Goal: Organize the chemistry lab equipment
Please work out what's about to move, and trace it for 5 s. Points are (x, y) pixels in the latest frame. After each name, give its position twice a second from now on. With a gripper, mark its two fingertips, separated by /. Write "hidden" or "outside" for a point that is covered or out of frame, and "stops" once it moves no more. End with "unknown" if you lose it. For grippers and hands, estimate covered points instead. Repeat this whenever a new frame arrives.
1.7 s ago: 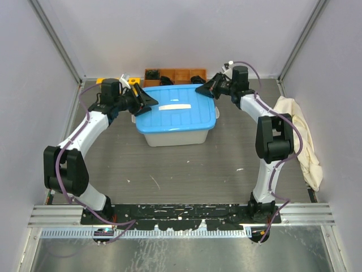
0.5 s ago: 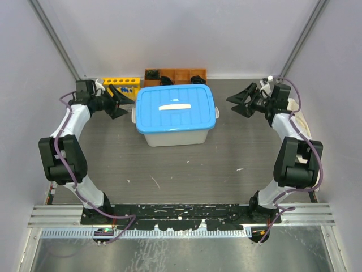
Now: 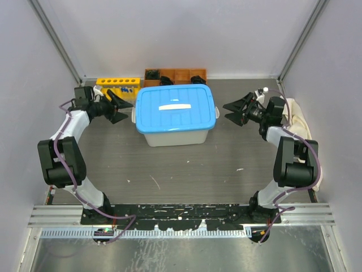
robot's left gripper: (127, 115)/(132, 105) (126, 114)/(130, 104) (126, 113)/(130, 103) (127, 114)/(130, 104) (126, 116)/(130, 106) (127, 115)/(131, 105) (131, 116)/(134, 107) (137, 113)/(139, 105) (138, 113)/(141, 106) (135, 106)/(140, 100) (136, 109)/(142, 103)
robot's right gripper: (223, 106)/(225, 115) (219, 108)/(220, 117) (212, 105)/(211, 114) (208, 105)/(208, 114) (207, 103)/(211, 110) (207, 106)/(211, 113) (205, 107)/(209, 113) (204, 107)/(208, 113) (204, 109)/(208, 114) stops

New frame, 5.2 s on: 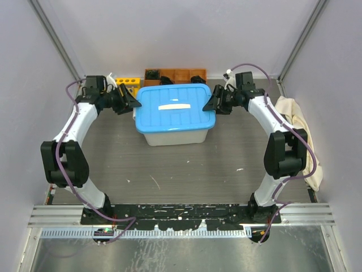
robot's right gripper: (203, 110)/(210, 113) (202, 110)/(211, 112) (202, 110)/(212, 112) (203, 110)/(212, 112) (203, 110)/(213, 110) (203, 109)/(214, 108) (205, 108)/(213, 105) (206, 107)/(213, 104) (206, 106)/(211, 104) stops

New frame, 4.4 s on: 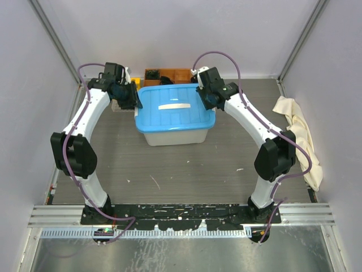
white storage box with blue lid: (175, 114) (180, 115) (186, 116) (190, 117) (194, 117) (194, 117) (194, 117) (185, 118) (175, 120) (167, 121) (167, 121)
robot's left gripper: (138, 109)/(144, 107) (138, 109)/(144, 107) (141, 109)/(147, 108) (153, 112)/(158, 111) (144, 112)/(154, 107) (138, 104)/(145, 99) (150, 104)/(156, 101) (157, 103)/(163, 99) (157, 104)/(163, 101) (157, 107)/(163, 103) (159, 109)/(164, 105)
robot's right gripper: (206, 106)/(210, 104) (206, 106)/(210, 104) (193, 109)/(195, 108) (181, 113)/(187, 108) (220, 85)/(234, 85) (237, 107)/(237, 107) (234, 109)/(234, 109) (215, 112)/(215, 112) (221, 107)/(235, 111) (216, 116)/(221, 124) (215, 115)/(216, 122)

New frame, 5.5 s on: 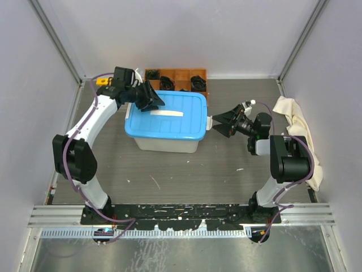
white storage box with blue lid: (167, 121) (167, 121) (166, 121) (166, 121) (165, 121) (163, 121) (160, 122) (158, 121) stops
robot's left gripper: (159, 108)/(164, 104) (161, 109)/(166, 105) (163, 109)/(168, 106) (164, 109)/(169, 106) (165, 109)/(170, 106) (166, 110)/(172, 107) (168, 111)/(173, 108) (170, 111)/(175, 108) stops
robot's right gripper: (212, 118)/(213, 126) (205, 114)/(205, 122) (199, 113)/(203, 118) (198, 115)/(204, 119) (199, 117)/(204, 119) (194, 117)/(201, 117) (193, 116)/(201, 115) (190, 115)/(198, 113) (188, 113)/(195, 110) (187, 113)/(196, 109) (185, 114)/(198, 109)

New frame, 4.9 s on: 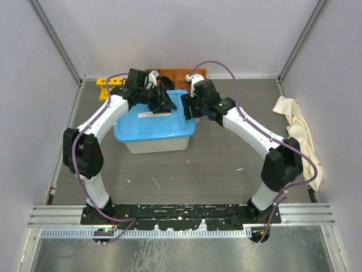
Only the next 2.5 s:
robot's left gripper: (171, 111)/(177, 108) (167, 107)/(173, 104) (130, 91)/(135, 86) (128, 113)/(134, 108) (104, 119)/(110, 110) (85, 126)/(91, 115)
robot's right gripper: (185, 114)/(198, 109) (198, 106)/(212, 103) (207, 90)/(220, 90) (197, 109)/(203, 114) (221, 106)/(228, 116) (235, 100)/(246, 110)

